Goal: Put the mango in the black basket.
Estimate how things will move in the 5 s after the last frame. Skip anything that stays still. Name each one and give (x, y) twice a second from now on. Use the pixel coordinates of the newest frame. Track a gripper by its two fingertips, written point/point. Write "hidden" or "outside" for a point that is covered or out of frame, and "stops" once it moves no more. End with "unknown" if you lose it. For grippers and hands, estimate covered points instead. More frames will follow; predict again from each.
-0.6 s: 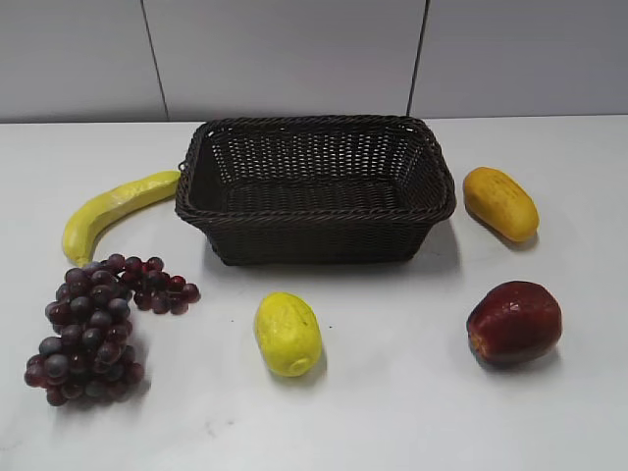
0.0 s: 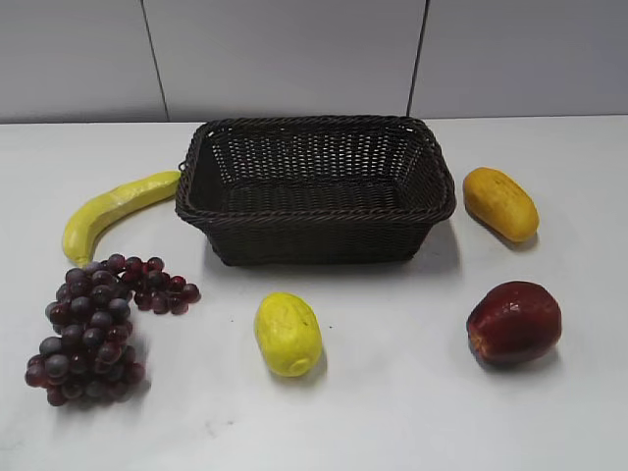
orange-yellow mango: (501, 204) (501, 204) (501, 204) (501, 204) (501, 204) (503, 187) (506, 162) (434, 99) (373, 156) (355, 191) (354, 191)
robot's right gripper: outside outside outside (581, 172)/outside (510, 170)/(563, 157) (479, 204)/(524, 194) (481, 205)/(519, 196) (420, 78)/(460, 70) (328, 177)/(362, 158) (337, 204)/(373, 180) (427, 49)/(480, 17)

